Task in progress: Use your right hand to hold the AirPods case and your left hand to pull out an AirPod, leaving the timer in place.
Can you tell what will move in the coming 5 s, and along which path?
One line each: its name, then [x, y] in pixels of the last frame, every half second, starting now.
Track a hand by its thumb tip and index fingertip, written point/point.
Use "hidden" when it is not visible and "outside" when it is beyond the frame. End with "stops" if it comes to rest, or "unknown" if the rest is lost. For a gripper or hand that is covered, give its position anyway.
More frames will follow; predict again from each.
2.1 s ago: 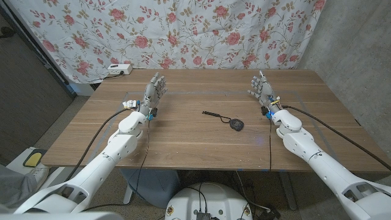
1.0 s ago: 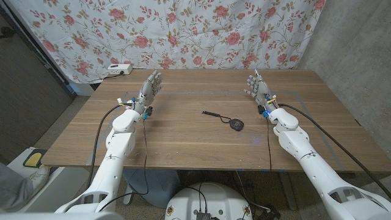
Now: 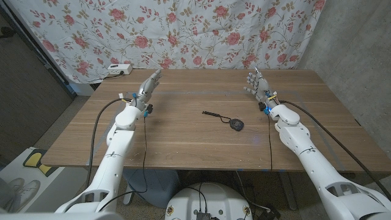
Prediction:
left hand: [160, 69]/[161, 71] [161, 69]/[160, 71] [162, 68]/[160, 69] [161, 68]/[158, 68] [160, 68]/[155, 67] [157, 68]/[152, 66] [156, 69]/[151, 66] [155, 69]/[149, 65] [156, 70]/[148, 63] [157, 73]/[146, 61] [159, 76]/[147, 60]

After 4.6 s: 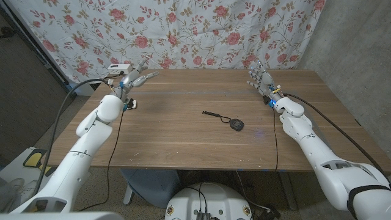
left hand: [159, 73]/[146, 60] [160, 76]/[147, 60] [160, 79]/[147, 59] [158, 81]/[146, 59] [155, 83]/[145, 59] [152, 84]/[144, 60] [149, 85]/[143, 60] [145, 87]/[141, 62] [140, 89]/[137, 65] [136, 91]/[133, 67] [134, 93]/[131, 69]

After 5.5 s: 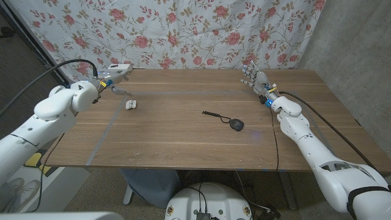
left hand: [131, 95]/[128, 71] [130, 96]/[126, 73] [127, 100]/[123, 76] [127, 102]/[123, 78] [128, 103]/[126, 79] [129, 104]/[128, 81] [130, 105]/[130, 82] [131, 106]/[131, 83] stops

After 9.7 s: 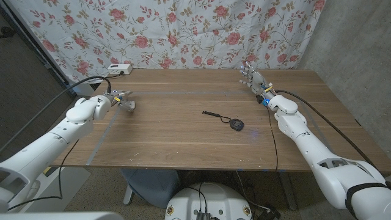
white AirPods case: [129, 106] [129, 106] [129, 106] [129, 106] [130, 106] [134, 104] [138, 98] [143, 91] [149, 86] [156, 81] [166, 76]
left hand: [132, 109]/[133, 92] [132, 110]/[133, 92] [132, 110]/[133, 92] [131, 110]/[133, 92] [133, 110]/[134, 91] [136, 108]/[136, 89] [140, 101]/[138, 82] [144, 94]/[141, 75] [149, 89]/[145, 70] [157, 84]/[152, 65] [167, 79]/[160, 60]

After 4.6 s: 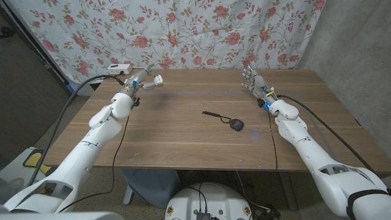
white AirPods case: [158, 80] [168, 75] [178, 69] [185, 64] [185, 62] [186, 59] [188, 58] [188, 57] [189, 56] [190, 55] [192, 55]
left hand: [159, 83]/[153, 64] [169, 78]/[162, 59] [179, 73]/[171, 54] [186, 68]/[177, 51] [186, 65]/[177, 50] [187, 63]/[177, 48] [189, 62]/[177, 48] [189, 61]/[177, 48] [190, 60]/[178, 48] [191, 59]/[179, 48] [193, 59]/[181, 48]
right hand: [249, 66]/[244, 69] [249, 66]/[245, 70] [250, 67]/[245, 70] [250, 66]/[245, 70] [248, 66]/[243, 70] [245, 67]/[241, 71] [240, 69]/[237, 71] [235, 69]/[233, 75] [230, 74]/[232, 70] [227, 76]/[233, 67] [224, 77]/[231, 65]

